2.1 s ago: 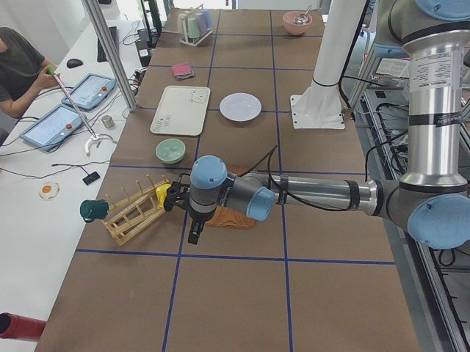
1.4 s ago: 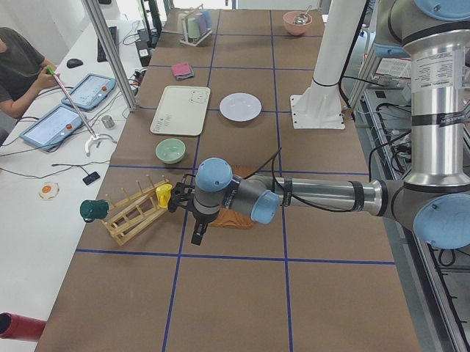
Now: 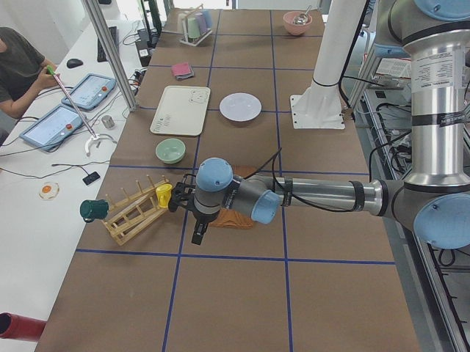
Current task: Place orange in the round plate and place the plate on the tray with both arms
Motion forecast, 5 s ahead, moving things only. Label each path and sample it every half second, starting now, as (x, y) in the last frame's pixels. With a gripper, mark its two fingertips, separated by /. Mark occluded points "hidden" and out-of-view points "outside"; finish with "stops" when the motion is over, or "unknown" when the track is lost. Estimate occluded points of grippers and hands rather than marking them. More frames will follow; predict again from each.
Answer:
robot's left gripper: (197, 239)/(206, 215) (197, 240)/(206, 216) (198, 239)/(206, 215) (197, 241)/(206, 216) (196, 229)/(204, 206) (209, 196)/(215, 175) (217, 189)/(225, 171) (219, 191)/(227, 175) (220, 193)/(228, 177) (221, 194)/(229, 179) (224, 192)/(230, 179)

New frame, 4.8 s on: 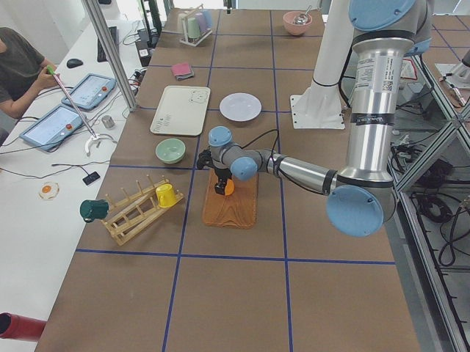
orange: (225, 186) (229, 168) (233, 135) (237, 102) (240, 102) (242, 106) stops
robot's left gripper: (222, 194)/(229, 180) (225, 174)/(231, 161) (227, 127)/(229, 115) (238, 105)/(239, 95) (241, 108)/(242, 99) (242, 111)/(243, 103) (240, 110)/(242, 99) (236, 117)/(239, 104) (220, 141)/(228, 128) (202, 165)/(214, 151) (194, 176)/(208, 161)
robot's right gripper: (229, 12)/(225, 6) (228, 13)/(224, 7) (227, 19)/(222, 14) (227, 24)/(221, 19) (227, 27)/(221, 23) (227, 28)/(221, 24) (225, 35)/(219, 31) (225, 50)/(223, 47) (227, 68)/(229, 68) (231, 74)/(236, 80) (237, 79)/(242, 86)

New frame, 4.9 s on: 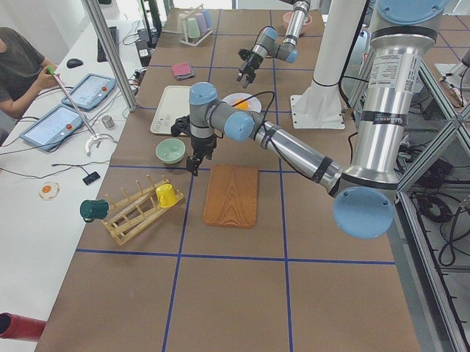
round white plate: (240, 107) (240, 107) (240, 107) (240, 107) (240, 107) (240, 106) (239, 106) (238, 106) (228, 101) (213, 93) (201, 98)
robot's right gripper: (237, 78)/(242, 85) (239, 82)/(245, 89) (243, 82)/(248, 90) (244, 83)/(249, 91) (240, 85)/(244, 93) (236, 87)/(239, 92) (236, 89)/(239, 94) (236, 91)/(237, 93) (233, 89)/(234, 90) (215, 78)/(215, 79) (192, 80)/(192, 81)

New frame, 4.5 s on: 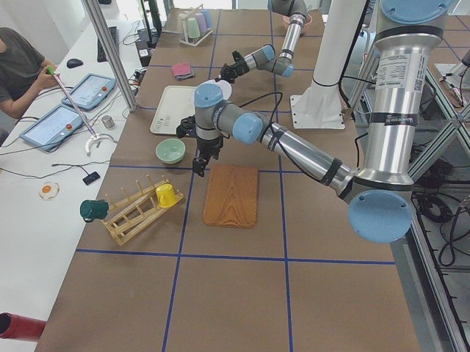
round white plate: (212, 93) (200, 98) (188, 103) (179, 107) stops
robot's left gripper: (201, 175)/(214, 160) (203, 177)/(216, 161) (203, 178)/(216, 161) (203, 178)/(216, 161) (203, 177)/(216, 161) (202, 179)/(216, 162) (202, 179)/(216, 163) (203, 188)/(218, 172) (203, 200)/(220, 184) (204, 213)/(219, 193) (206, 225)/(219, 203)
robot's right gripper: (214, 78)/(214, 79) (192, 81)/(192, 81) (186, 86)/(186, 87) (184, 87)/(186, 89) (190, 76)/(197, 87) (208, 70)/(213, 77) (215, 53)/(215, 52) (217, 27)/(213, 22) (222, 11)/(216, 5) (229, 3)/outside (233, 1)/outside

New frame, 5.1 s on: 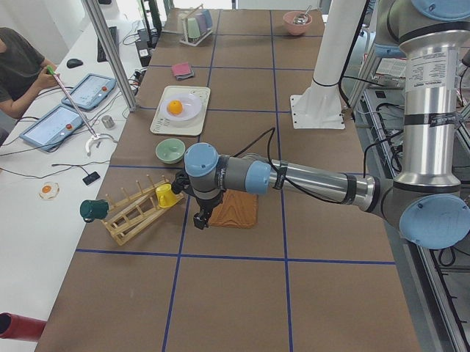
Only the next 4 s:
robot's left gripper: (206, 225)/(219, 203) (202, 222)/(216, 201) (201, 221)/(215, 200) (201, 221)/(215, 200) (196, 227)/(211, 207) (196, 230)/(211, 210) (195, 229)/(210, 209) (193, 227)/(209, 206) (190, 226)/(206, 206)

